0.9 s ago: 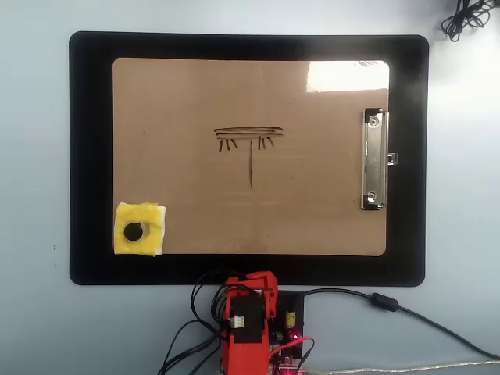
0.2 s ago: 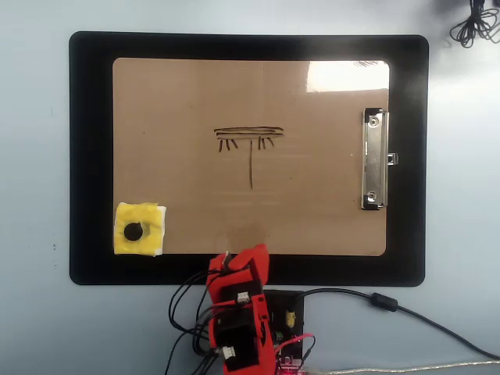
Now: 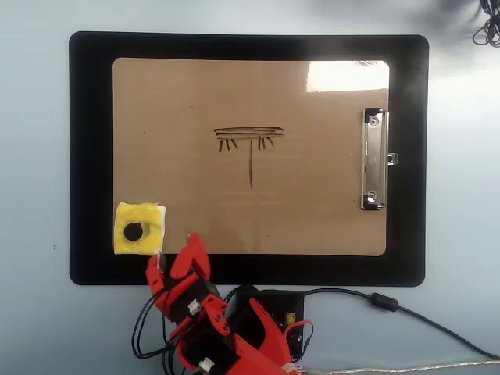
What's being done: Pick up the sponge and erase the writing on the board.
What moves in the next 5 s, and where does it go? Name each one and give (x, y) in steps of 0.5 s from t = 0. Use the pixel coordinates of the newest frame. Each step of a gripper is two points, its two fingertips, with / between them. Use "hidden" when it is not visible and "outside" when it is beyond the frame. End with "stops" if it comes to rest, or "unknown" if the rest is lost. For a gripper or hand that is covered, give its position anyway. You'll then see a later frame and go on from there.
yellow sponge with black knob: (139, 229) (139, 229) (139, 229) (166, 221) (263, 194) (272, 159) (273, 160) (274, 131) (263, 140) (251, 171) (245, 199)
red robot gripper: (159, 252)/(193, 234) (121, 241)/(145, 217) (120, 237)/(144, 212) (150, 221)/(169, 208) (253, 183)/(278, 186) (262, 146)/(286, 149) (264, 148)/(287, 150) (269, 112)/(287, 115) (256, 118)/(272, 120) (243, 150)/(260, 151) (237, 180)/(254, 180)

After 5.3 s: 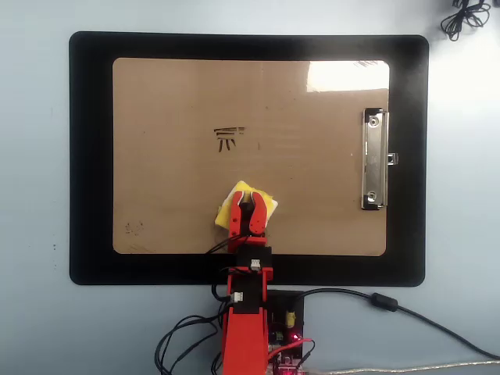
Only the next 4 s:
yellow sponge with black knob: (246, 210) (237, 142) (227, 153) (229, 180) (251, 172) (243, 159) (173, 204) (130, 222) (129, 227)
red robot gripper: (239, 192)/(255, 192) (227, 121)/(244, 121) (217, 133)/(233, 133) (218, 162)/(235, 161) (243, 152)/(260, 153) (235, 136)/(252, 136) (158, 184)/(175, 179) (136, 207)/(162, 199) (170, 216)/(205, 207)

